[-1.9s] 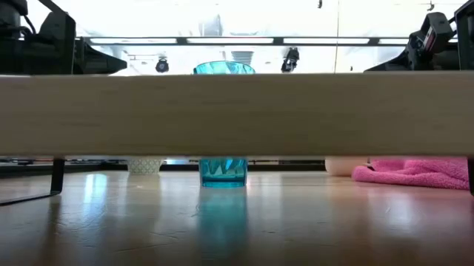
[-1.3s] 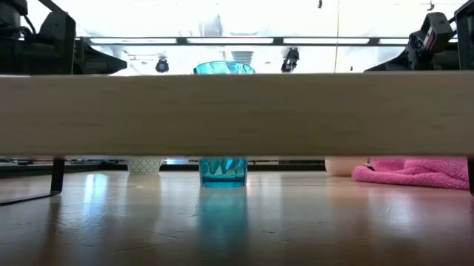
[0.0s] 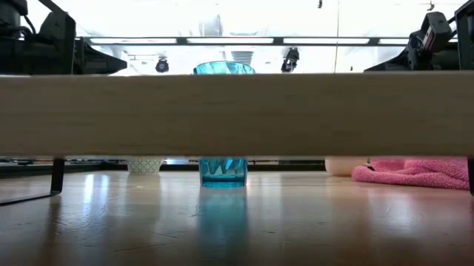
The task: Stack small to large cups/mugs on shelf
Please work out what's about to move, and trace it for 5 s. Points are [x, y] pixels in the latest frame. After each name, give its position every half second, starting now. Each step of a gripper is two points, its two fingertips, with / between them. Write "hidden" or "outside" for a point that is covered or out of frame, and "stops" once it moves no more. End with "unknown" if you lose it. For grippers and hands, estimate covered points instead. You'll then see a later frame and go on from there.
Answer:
left gripper: [127, 66]/[127, 63] [127, 66]/[127, 63] [127, 66]/[127, 63] [123, 43]/[123, 39] outside outside outside outside outside outside outside
right gripper: [364, 74]/[364, 71] [364, 74]/[364, 71] [364, 73]/[364, 70] [364, 71]/[364, 68] [372, 38]/[373, 35] outside outside outside outside outside outside

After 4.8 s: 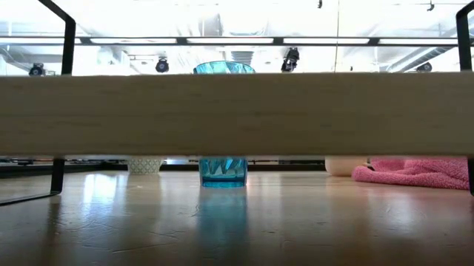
left gripper: outside outside outside outside outside [215, 52]/[224, 38] [216, 59]/[225, 47] [201, 75]/[213, 65] [199, 78]/[211, 69] [197, 85]/[209, 78] [196, 88]/[207, 83]

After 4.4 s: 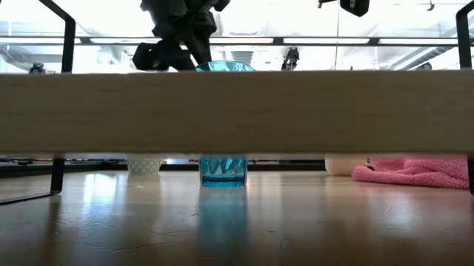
blue faceted glass tumbler: [224, 124] [222, 124] [220, 124] [216, 119] [203, 82] [172, 36] [121, 19] [72, 23] [54, 29] [81, 28] [67, 28]
left gripper: [198, 84]/[210, 77] [196, 88]/[207, 82] [195, 91]/[205, 87] [189, 95]/[198, 92] [180, 74]/[186, 73] [174, 41]/[181, 41] outside outside outside outside outside
right gripper: [319, 2]/[318, 0] [319, 2]/[318, 0] [319, 2]/[318, 0] [319, 2]/[318, 0] [319, 2]/[318, 0] [319, 2]/[318, 0] [319, 2]/[318, 0] [319, 2]/[318, 0] [319, 4]/[319, 0] [321, 10]/[320, 1] [321, 13]/[320, 4]

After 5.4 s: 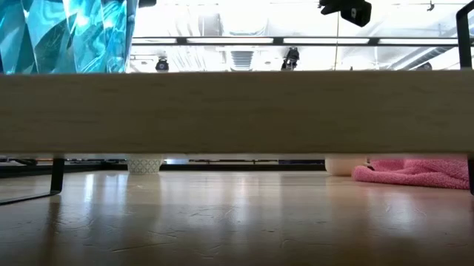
left gripper: outside outside outside outside outside [163, 48]/[168, 46] [161, 65]/[167, 64] [157, 86]/[164, 85] [151, 111]/[164, 109] [152, 120]/[169, 117] [151, 120]/[168, 117]

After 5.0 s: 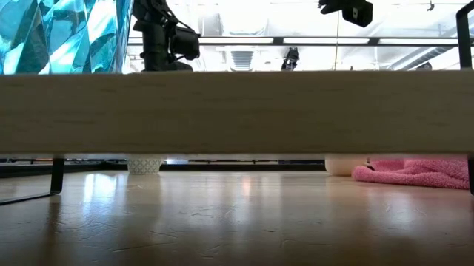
white mug with green floral pattern: [145, 148] [145, 148] [145, 148] [145, 148] [144, 148] [143, 148] [153, 141] hidden [224, 66] [237, 46] [252, 20]
left gripper: [151, 120]/[168, 117] [150, 128]/[167, 125] [149, 133]/[165, 130] [149, 136]/[164, 133] [151, 138]/[159, 136] [152, 139]/[157, 137] [160, 130]/[164, 128] [188, 96]/[192, 95] [218, 56]/[223, 54] outside outside

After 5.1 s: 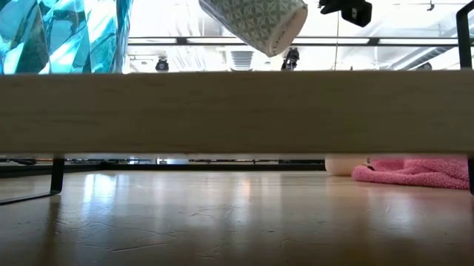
white mug with green floral pattern: [253, 16] [289, 1] [287, 7] [302, 6] [317, 5] [320, 7] [305, 14] [290, 21] [274, 25] [258, 27] [251, 28]
right gripper: [321, 13]/[319, 3] [321, 13]/[319, 3] outside outside outside outside outside outside outside [293, 18]/[291, 7] [286, 26]/[284, 15]

